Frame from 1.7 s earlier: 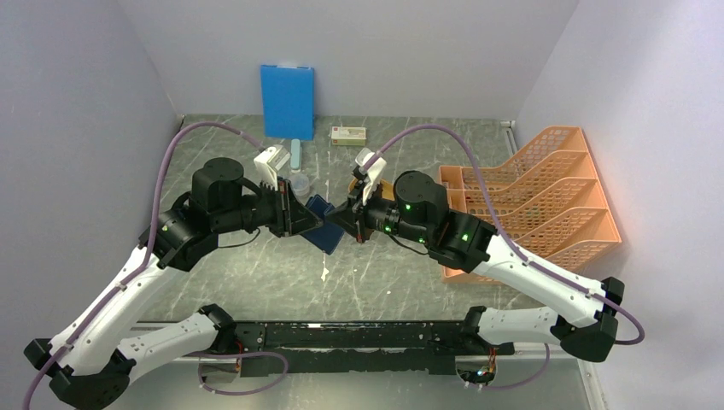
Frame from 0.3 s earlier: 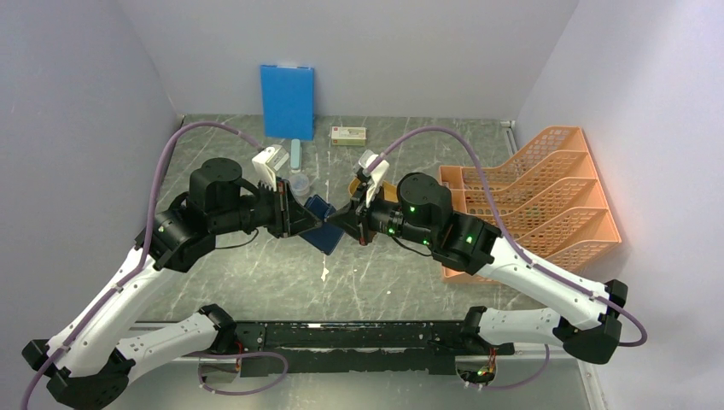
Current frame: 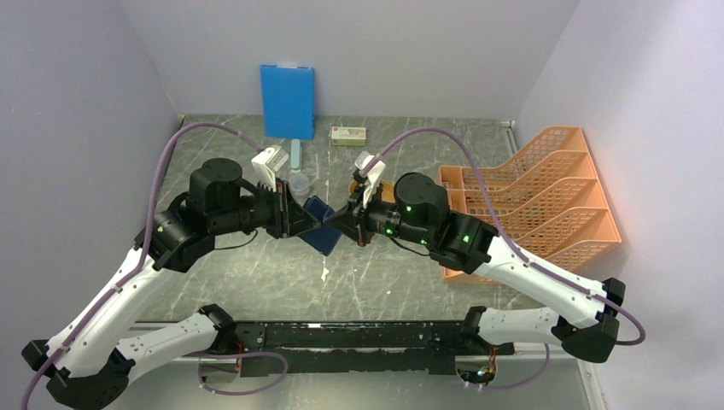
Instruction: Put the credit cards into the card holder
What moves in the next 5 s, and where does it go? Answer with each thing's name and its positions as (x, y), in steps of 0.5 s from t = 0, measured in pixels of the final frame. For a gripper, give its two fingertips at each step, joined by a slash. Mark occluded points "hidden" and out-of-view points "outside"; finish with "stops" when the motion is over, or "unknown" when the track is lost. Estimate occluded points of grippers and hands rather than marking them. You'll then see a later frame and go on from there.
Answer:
dark blue card holder: (320, 225) (317, 223) (315, 223) (314, 230) (314, 247) (317, 262) (318, 261) (318, 242) (319, 230) (319, 224) (311, 221)
robot's left gripper: (318, 221)/(320, 222) (316, 220)/(318, 221) (316, 217)/(318, 218) (314, 219)/(316, 220) (311, 245)/(312, 247) (312, 258)/(312, 261) (313, 257)/(313, 260) (300, 234)/(302, 263) (313, 224)/(311, 243) (318, 229)/(317, 237) (315, 226)/(315, 227)
robot's right gripper: (326, 221)/(326, 221) (323, 219)/(323, 219) (320, 217)/(320, 217) (325, 241)/(342, 214) (370, 250)/(384, 220) (343, 269)/(349, 243) (331, 262)/(331, 262) (342, 246)/(342, 245) (335, 236)/(335, 235) (333, 233)/(333, 232) (329, 235)/(331, 223)

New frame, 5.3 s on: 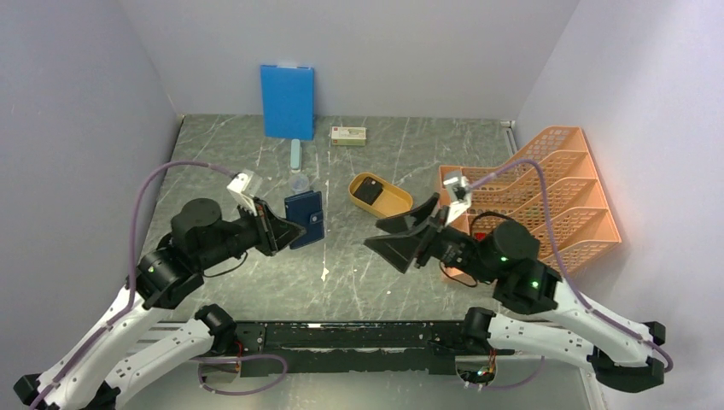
dark blue card holder: (304, 219) (318, 238) (322, 247) (320, 257) (320, 265) (322, 264) (321, 261) (321, 252) (320, 238) (324, 241) (324, 234)
robot's left gripper: (303, 227)/(304, 227) (314, 245)/(314, 246) (318, 255)/(318, 256) (316, 261)/(316, 262) (311, 277)/(310, 279) (316, 270)/(315, 272) (317, 268)/(316, 270) (320, 258)/(316, 272) (316, 248)/(316, 250) (320, 256)/(322, 256) (324, 243)/(325, 242)
robot's right gripper: (365, 238)/(375, 222) (348, 251)/(359, 234) (336, 249)/(342, 233) (340, 241)/(347, 226) (349, 263)/(348, 238) (339, 266)/(339, 245) (328, 255)/(328, 248) (330, 242)/(330, 241) (340, 254)/(348, 227) (382, 243)/(407, 236) (376, 262)/(401, 257)

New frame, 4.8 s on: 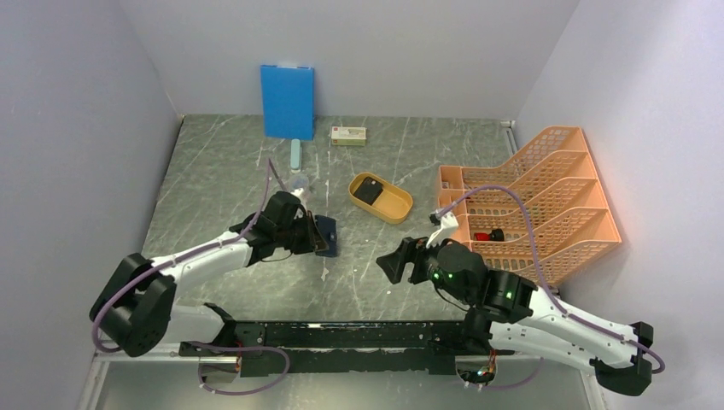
robot's left gripper: (325, 247)/(326, 246) (326, 242)/(327, 241) (326, 240)/(327, 240) (315, 241)/(325, 235) (303, 238)/(316, 232) (286, 240)/(311, 230) (266, 213)/(297, 209) (237, 177)/(273, 179) (233, 185)/(270, 189) (252, 170)/(287, 179) (257, 170)/(291, 181)
robot's right gripper: (379, 258)/(404, 252) (372, 267)/(395, 262) (372, 266)/(395, 262) (373, 266)/(397, 262) (374, 265)/(398, 260) (375, 264)/(399, 260) (385, 231)/(420, 235) (419, 169)/(459, 176) (463, 172)/(497, 173) (424, 167)/(463, 163) (416, 159)/(455, 158)

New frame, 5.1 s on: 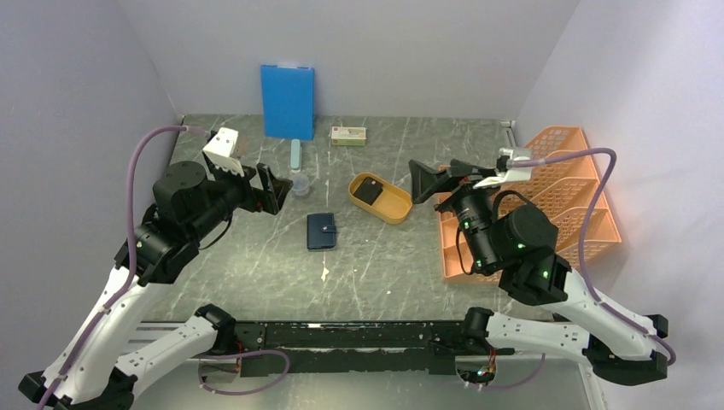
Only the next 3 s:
robot's right gripper: (413, 159)/(452, 158) (426, 169)/(461, 166) stops

